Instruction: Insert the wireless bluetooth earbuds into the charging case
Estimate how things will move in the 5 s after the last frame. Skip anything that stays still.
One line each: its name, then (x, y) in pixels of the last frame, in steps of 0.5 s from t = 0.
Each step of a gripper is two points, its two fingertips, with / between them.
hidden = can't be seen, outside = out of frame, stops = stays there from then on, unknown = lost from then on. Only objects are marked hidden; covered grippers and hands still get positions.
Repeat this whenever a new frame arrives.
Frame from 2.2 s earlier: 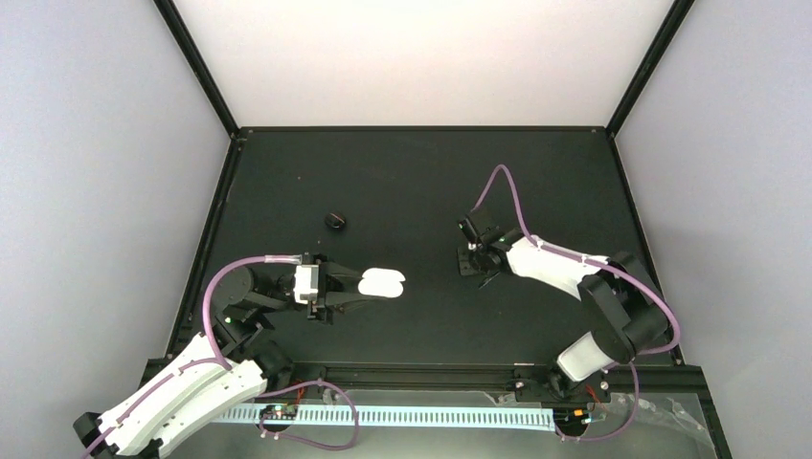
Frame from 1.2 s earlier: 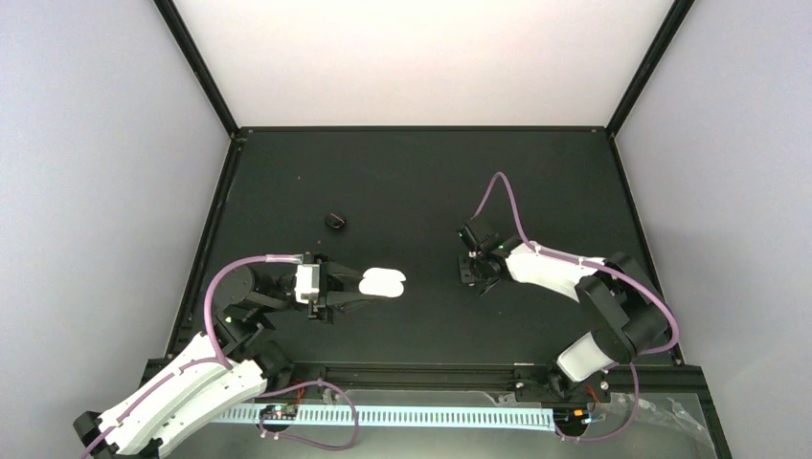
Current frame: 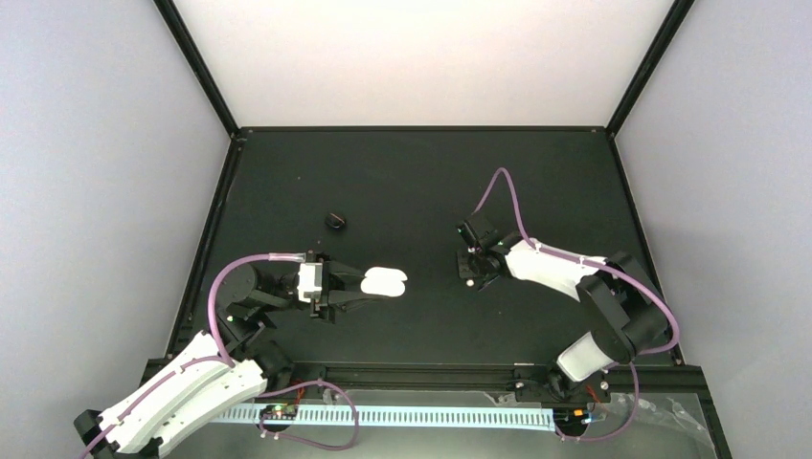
white charging case: (383, 282) (383, 282) (395, 275) (402, 275) (401, 280) stops
white earbud: (469, 282) (467, 252) (461, 273) (431, 290) (397, 291) (390, 285) stops
left gripper: (381, 276)/(381, 295) (381, 276)/(381, 295) (394, 271)/(392, 290) (401, 271)/(398, 290) (400, 277)/(397, 294) stops
right gripper: (463, 278)/(477, 289) (466, 247)/(472, 259) (462, 267)/(465, 276) (432, 284)/(434, 292) (398, 286)/(400, 294) (391, 283)/(394, 291) stops

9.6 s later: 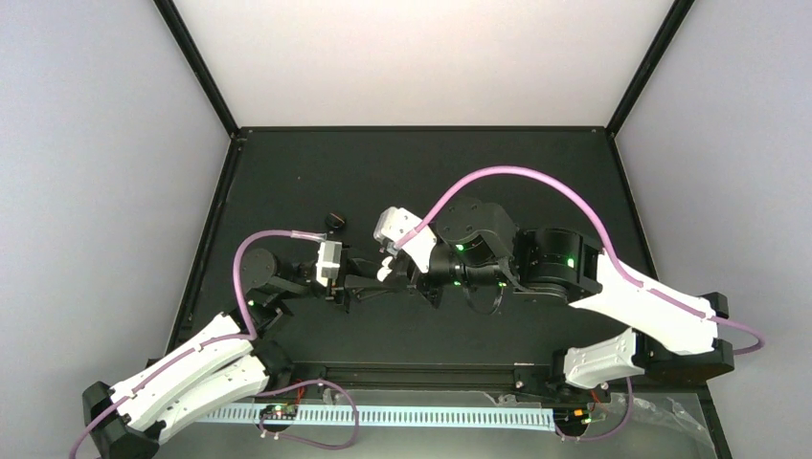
right gripper: (382, 278)/(386, 285) (385, 274)/(388, 281) (388, 270)/(391, 278) (388, 269)/(391, 277) (386, 273)/(388, 280) (391, 268)/(392, 279) (406, 251)/(402, 273) (392, 266)/(393, 274) stops

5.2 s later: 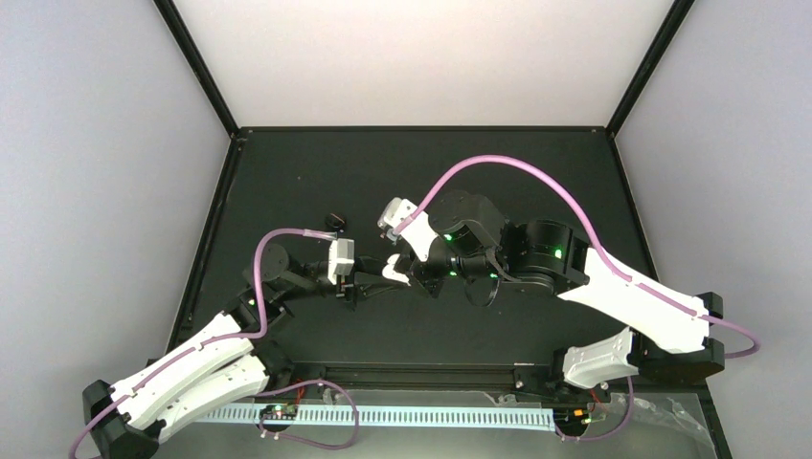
right gripper: (393, 264)/(396, 271) (397, 261)/(398, 269) (403, 255)/(405, 261) (402, 257)/(403, 263) (400, 258)/(401, 266) (398, 260)/(399, 268) (396, 263)/(398, 270) (395, 265)/(397, 273) (396, 265)/(397, 275) (405, 250)/(395, 277) (411, 249)/(411, 266)

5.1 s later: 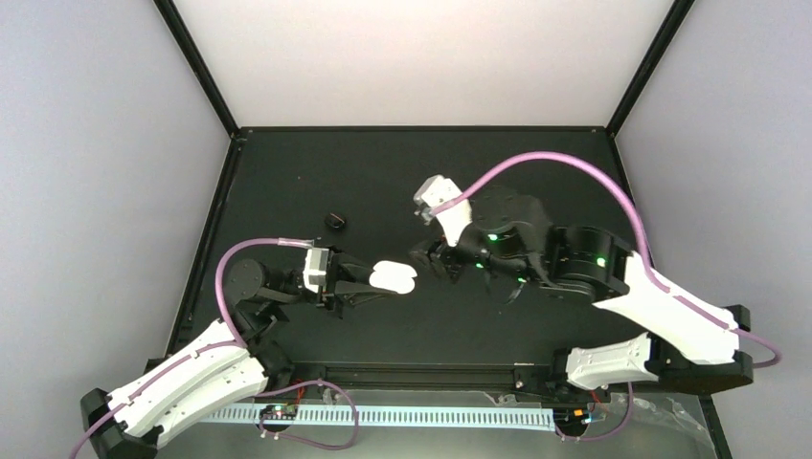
white charging case: (393, 276) (394, 281) (402, 282) (417, 265) (437, 238) (450, 228) stops
left gripper: (392, 273)/(388, 293) (394, 273)/(390, 294) (403, 273)/(397, 293) (418, 257)/(414, 277) (436, 229)/(435, 250) (448, 219)/(450, 238) (426, 212)/(431, 231) (372, 205)/(378, 223) (347, 206)/(352, 224) (346, 207)/(343, 223) (347, 212)/(336, 225)
right gripper: (412, 250)/(417, 261) (404, 262)/(409, 271) (401, 261)/(407, 270) (423, 256)/(430, 268) (461, 252)/(468, 268) (474, 253)/(482, 270) (474, 253)/(482, 271) (469, 253)/(478, 270) (462, 253)/(472, 271) stops

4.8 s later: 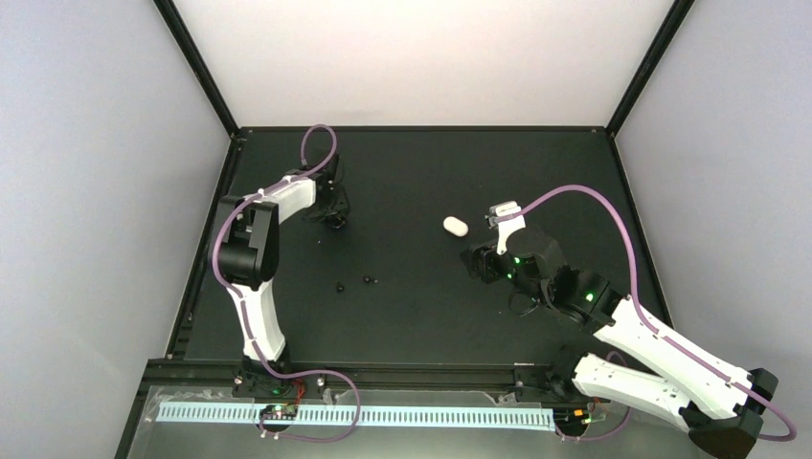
black charging case: (336, 221) (337, 231) (337, 237) (337, 237) (344, 238) (394, 258) (409, 270) stops
left gripper: (346, 208)/(336, 222) (349, 219)/(334, 230) (351, 218)/(334, 228) (350, 233)/(330, 237) (355, 233)/(336, 237) (406, 254)/(385, 257) (422, 262)/(400, 266) (414, 250)/(396, 259) (348, 226)/(344, 247) (349, 231)/(345, 254) (351, 232)/(346, 255)
right gripper: (461, 254)/(471, 273) (461, 254)/(472, 273) (463, 254)/(473, 273) (463, 254)/(473, 273) (466, 255)/(476, 273) (467, 262)/(477, 280) (468, 265)/(478, 284) (463, 267)/(472, 285) (416, 260)/(420, 283) (398, 264)/(417, 283) (398, 266)/(419, 285)

